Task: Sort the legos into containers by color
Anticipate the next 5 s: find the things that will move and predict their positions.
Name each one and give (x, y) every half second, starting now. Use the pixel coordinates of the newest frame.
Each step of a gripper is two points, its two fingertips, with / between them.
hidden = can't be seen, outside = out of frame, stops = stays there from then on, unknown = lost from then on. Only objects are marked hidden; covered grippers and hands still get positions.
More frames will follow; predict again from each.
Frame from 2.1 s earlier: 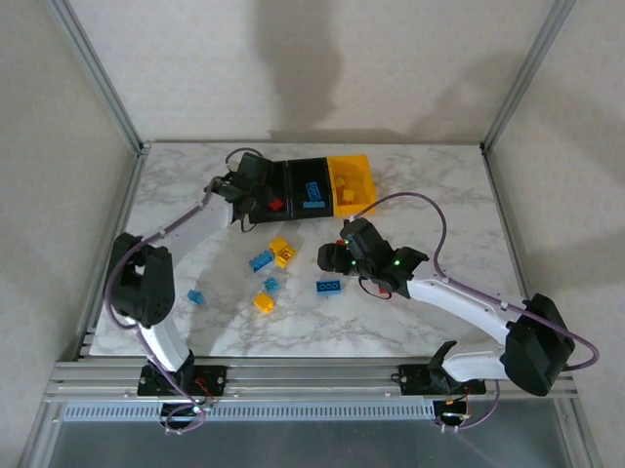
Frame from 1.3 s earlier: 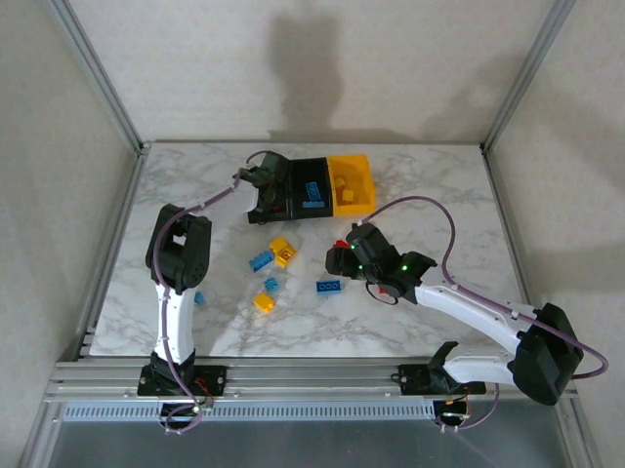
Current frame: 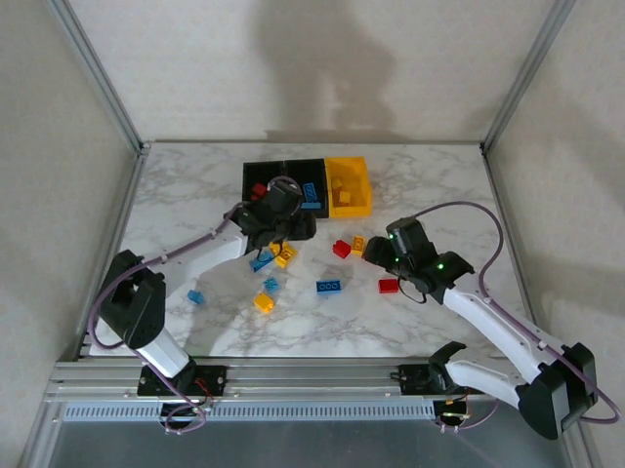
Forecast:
robot's left gripper: (287, 225)/(309, 224) (326, 243)/(347, 247) (334, 243)/(354, 248) (333, 244)/(346, 248) (328, 246)/(343, 251) (323, 245)/(343, 251) (323, 247)/(340, 252) (323, 246)/(341, 251) (323, 246)/(342, 251) (325, 249)/(337, 252) (304, 227)/(316, 228)
robot's right gripper: (372, 249)/(395, 259) (383, 268)/(404, 280) (384, 274)/(405, 286) (383, 272)/(403, 284) (381, 272)/(402, 284) (379, 271)/(400, 283) (379, 270)/(400, 282) (380, 268)/(400, 280) (379, 269)/(400, 281) (378, 269)/(398, 281) (370, 266)/(390, 276)

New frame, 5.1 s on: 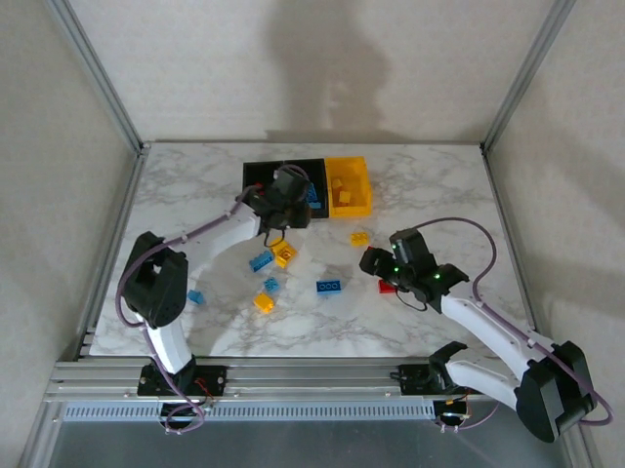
yellow rectangular brick: (358, 239) (358, 239) (358, 239) (358, 239) hidden (358, 239) hidden hidden hidden hidden (346, 191)
robot's left gripper: (290, 215)/(303, 215) (262, 187)/(274, 185) (259, 186)/(275, 184) (251, 181)/(271, 177) (257, 236)/(278, 231) (254, 252)/(275, 246) (258, 254)/(280, 248) (259, 255)/(280, 249) (263, 250)/(284, 245) stops
robot's right gripper: (365, 262)/(385, 272) (346, 257)/(366, 265) (347, 257)/(368, 265) (349, 254)/(371, 262) (348, 233)/(371, 238) (355, 238)/(378, 240) (351, 236)/(369, 237) (351, 232)/(364, 232) (341, 180)/(354, 181) stops

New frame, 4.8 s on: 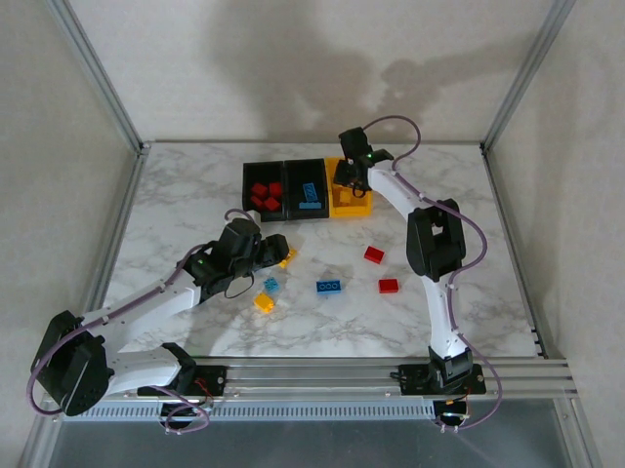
red rectangular brick: (388, 286) (388, 286) (388, 286) (388, 286) (388, 286) hidden hidden hidden hidden (263, 195) (263, 196)
robot's left gripper: (262, 249)/(283, 243) (260, 251)/(281, 245) (258, 254)/(279, 248) (259, 255)/(281, 249) (272, 263)/(294, 259) (276, 263)/(298, 259) (273, 263)/(294, 259) (234, 251)/(253, 241) (222, 254)/(240, 242) stops
robot's right gripper: (343, 178)/(357, 181) (341, 174)/(359, 179) (343, 189)/(364, 192) (366, 241)/(388, 245) (373, 260)/(396, 267) (377, 282)/(399, 287) (367, 269)/(382, 271) (310, 217)/(325, 218) (262, 186)/(276, 187) (255, 190)/(268, 193) (251, 184)/(268, 189)

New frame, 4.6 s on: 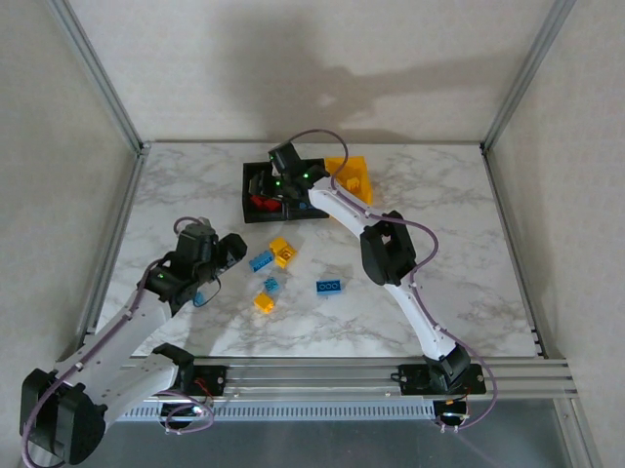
long blue brick: (328, 287) (328, 287) (328, 287) (328, 287) (328, 287) hidden hidden hidden hidden hidden (303, 194)
robot's left gripper: (222, 255)/(239, 243) (221, 258)/(238, 246) (222, 258)/(240, 246) (233, 267)/(253, 256) (255, 273)/(277, 266) (252, 279)/(274, 273) (252, 280)/(273, 274) (251, 277)/(272, 271) (255, 267)/(276, 260) stops
robot's right gripper: (255, 190)/(268, 193) (252, 184)/(268, 189) (262, 187)/(280, 190) (311, 232)/(331, 232) (321, 271)/(350, 269) (319, 287)/(346, 286) (321, 282)/(332, 281) (315, 260)/(323, 260) (305, 189)/(313, 190) (302, 179)/(309, 180) (293, 180)/(306, 182)

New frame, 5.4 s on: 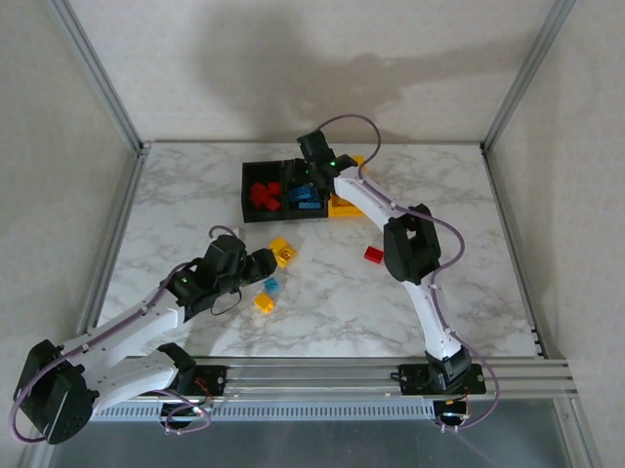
robot's left gripper: (250, 266)/(271, 258) (243, 265)/(265, 256) (247, 280)/(270, 274) (257, 298)/(278, 298) (264, 303)/(285, 305) (274, 298)/(288, 300) (313, 244)/(327, 244) (345, 198)/(358, 197) (349, 197)/(362, 196) (346, 191)/(365, 188) (346, 191)/(367, 189)
robot's right gripper: (294, 173)/(310, 176) (311, 191)/(330, 192) (341, 246)/(362, 246) (345, 257)/(366, 258) (345, 260)/(366, 261) (348, 259)/(369, 261) (369, 255)/(389, 259) (376, 265)/(395, 271) (381, 269)/(400, 277) stops

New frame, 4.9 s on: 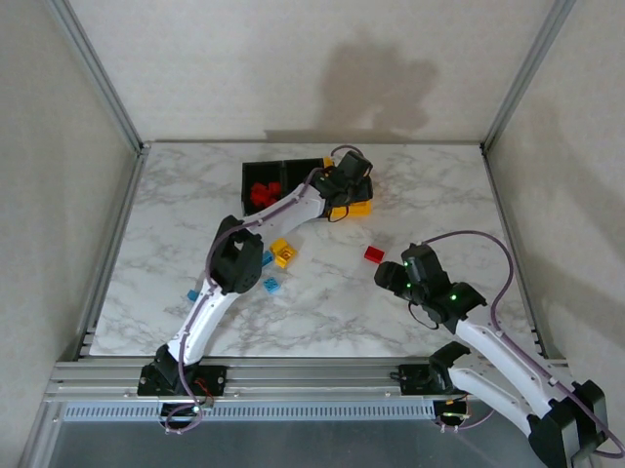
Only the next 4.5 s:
red rectangular brick: (374, 254) (374, 254) hidden hidden (373, 255) (370, 255) (368, 253) hidden (262, 191) (261, 194)
robot's left gripper: (346, 192)/(366, 189) (316, 208)/(339, 206) (277, 247)/(300, 245) (263, 252)/(286, 249) (255, 257)/(278, 253) (249, 257)/(272, 252) (246, 258)/(269, 252) (229, 251)/(250, 241) (215, 256)/(234, 244) (214, 260)/(233, 248)
robot's right gripper: (381, 273)/(400, 281) (375, 262)/(394, 269) (365, 253)/(385, 260) (366, 248)/(390, 257) (364, 245)/(386, 253) (366, 247)/(378, 252) (364, 248)/(377, 253) (330, 218)/(344, 221) (276, 194)/(289, 197) (252, 183)/(264, 186)

